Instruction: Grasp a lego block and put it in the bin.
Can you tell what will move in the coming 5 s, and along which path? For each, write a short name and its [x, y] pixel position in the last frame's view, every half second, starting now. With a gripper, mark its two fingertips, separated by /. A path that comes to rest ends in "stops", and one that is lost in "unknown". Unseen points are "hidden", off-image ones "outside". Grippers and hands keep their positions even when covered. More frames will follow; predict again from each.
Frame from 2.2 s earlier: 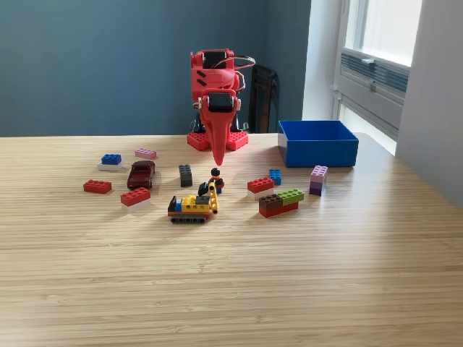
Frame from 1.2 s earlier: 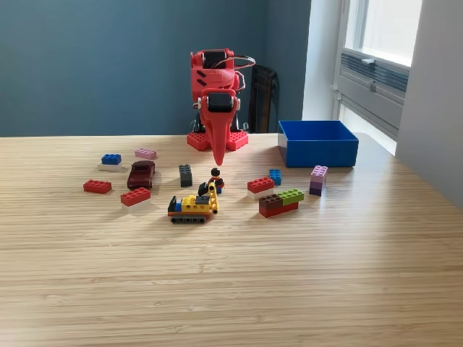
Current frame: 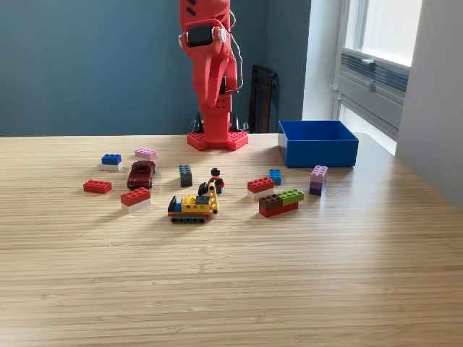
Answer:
red lego brick: [97, 187] [97, 187] [97, 187] [97, 187] [97, 187] [97, 187] [97, 187] [97, 187] [100, 186] [116, 172] [128, 140]
gripper: [211, 109]/[205, 106] [181, 119]/[165, 119] [164, 116]/[145, 116] [136, 125]/[115, 128] [121, 145]/[100, 152] [109, 165]/[90, 174] [108, 182]/[92, 193] [103, 191]/[90, 200] [103, 192]/[99, 195] [123, 175]/[119, 179] [132, 144]/[128, 146]

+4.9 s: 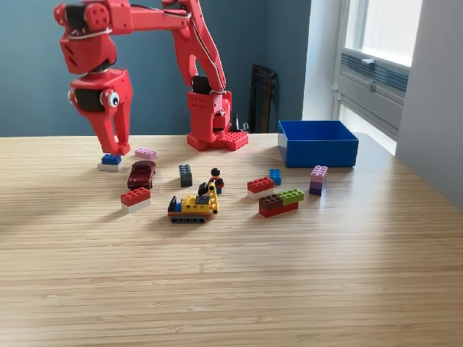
red lego brick: [116, 148] [208, 123] [286, 108] [316, 102] hidden hidden hidden hidden hidden hidden hidden
gripper: [123, 152]/[119, 155] [217, 121]/[217, 123] [303, 112]/[307, 114] [316, 101]/[321, 102] [311, 105]/[331, 110] [312, 107]/[314, 108] [243, 117]/[243, 117] [193, 121]/[193, 121] [188, 125]/[188, 125] [189, 131]/[189, 131] [203, 136]/[203, 136]

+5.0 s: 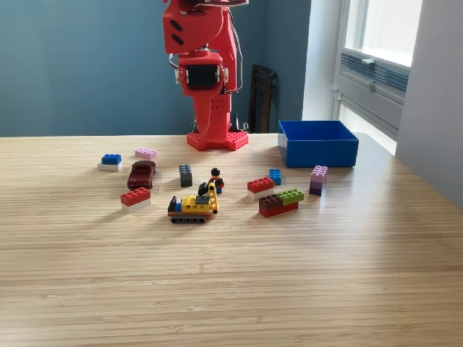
red and white lego block: [260, 189] [260, 189] [260, 189] [260, 189] [260, 189] [258, 188] [255, 187] [275, 163] [300, 133] [320, 110] hidden
gripper: [203, 136]/[203, 136] [245, 148]/[252, 152] [247, 162]/[263, 169] [246, 178]/[264, 185] [247, 188]/[266, 194] [251, 191]/[263, 195] [251, 195]/[255, 197] [252, 170]/[255, 173] [287, 133]/[291, 136] [318, 114]/[323, 116] [318, 114]/[332, 118]

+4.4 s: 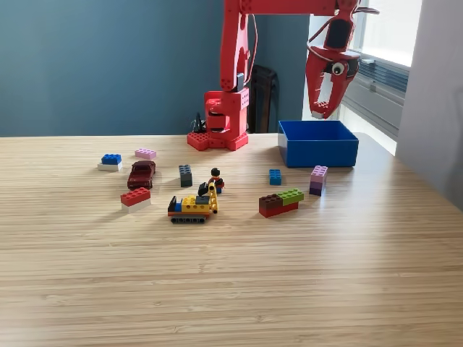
gripper: [316, 116]/[321, 118] [318, 114]/[328, 117] [319, 115]/[325, 117] [278, 124]/[278, 124] [240, 129]/[240, 129] [240, 129]/[240, 129] [236, 129]/[236, 129] [190, 135]/[190, 135] [134, 133]/[134, 133] [99, 126]/[99, 126] [103, 133]/[103, 133]

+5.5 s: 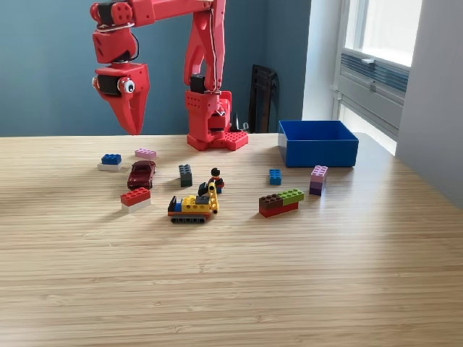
pink lego brick: [145, 154] [145, 154] [145, 154] [145, 154] [146, 154] [147, 153] [145, 153] [146, 148] [164, 126] [218, 108] [305, 95]
gripper: [136, 136]/[136, 136] [159, 132]/[158, 132] [161, 139]/[157, 142] [153, 150]/[146, 155] [154, 154]/[145, 158] [151, 153]/[144, 156] [149, 154]/[145, 155] [151, 159]/[147, 161] [157, 126]/[153, 128] [233, 117]/[231, 119] [304, 98]/[309, 99]

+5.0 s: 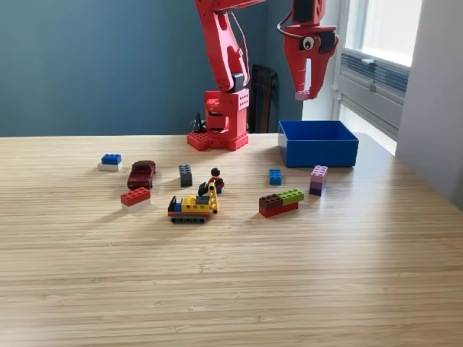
pink lego brick: [305, 95] [313, 100] [319, 106] hidden hidden hidden hidden hidden hidden hidden hidden
gripper: [304, 98]/[309, 99] [311, 103]/[317, 103] [318, 108]/[324, 109] [318, 124]/[324, 126] [323, 120]/[340, 124] [298, 128]/[298, 128] [235, 137]/[235, 137] [236, 137]/[236, 137] [236, 135]/[236, 135] [219, 135]/[219, 135] [160, 134]/[160, 134]

